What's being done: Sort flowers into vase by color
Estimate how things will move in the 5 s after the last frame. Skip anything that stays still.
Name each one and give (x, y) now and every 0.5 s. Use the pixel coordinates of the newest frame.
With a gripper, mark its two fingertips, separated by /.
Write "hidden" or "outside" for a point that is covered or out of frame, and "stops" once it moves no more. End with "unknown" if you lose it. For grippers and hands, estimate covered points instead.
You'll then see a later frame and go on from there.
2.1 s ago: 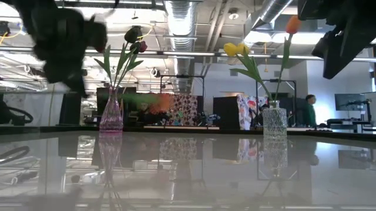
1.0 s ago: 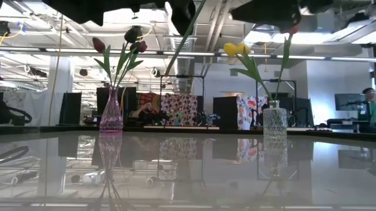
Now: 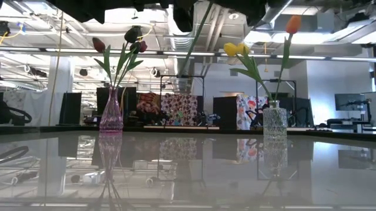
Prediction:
red-orange tulip with green stem: (203, 21) (236, 34) (287, 24) (306, 31) (293, 46) (284, 53) (283, 55) (280, 59) (278, 64) (277, 75) (279, 83)
orange tulip with green stem: (284, 63) (284, 63) (284, 63) (284, 63) (280, 63) (277, 63) (274, 63) stops
robot's left gripper: outside (213, 18)/(214, 13) (185, 43)/(184, 38) (184, 43)/(183, 37) (189, 34)/(187, 26) (187, 30)/(184, 21) stops
robot's right gripper: outside (222, 33)/(222, 34) (275, 21)/(276, 21) (299, 54)/(299, 54) (294, 54)/(294, 54) (268, 68)/(268, 68) (273, 64)/(273, 65) (270, 67)/(271, 68) (269, 72)/(270, 73) (271, 75)/(273, 77) (278, 83)/(286, 87)

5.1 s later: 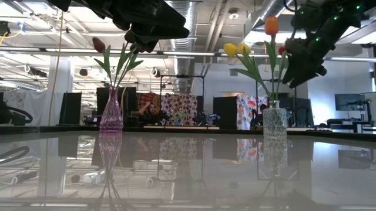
robot's left gripper: (187, 32)/(185, 24) (178, 29)/(175, 21) (169, 13)/(164, 5) (170, 10)/(166, 3) (167, 31)/(166, 28) (145, 35)/(144, 34) (120, 43)/(120, 42) (110, 55)/(110, 54) (107, 60)/(107, 59) (100, 71)/(100, 70) (96, 57)/(95, 56)
robot's right gripper: (282, 84)/(290, 89) (314, 74)/(320, 81) (309, 70)/(310, 78) (303, 61)/(300, 66) (281, 78)/(281, 78) (278, 81)/(278, 81) (284, 72)/(284, 72) (289, 68)/(289, 68) (288, 58)/(288, 58) (293, 62)/(293, 62) (296, 61)/(296, 61)

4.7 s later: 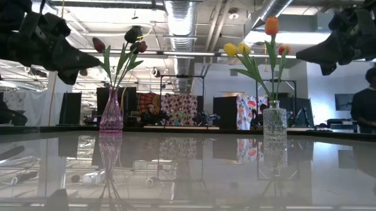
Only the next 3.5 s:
robot's left gripper: (98, 64)/(98, 63) (95, 57)/(95, 56) stops

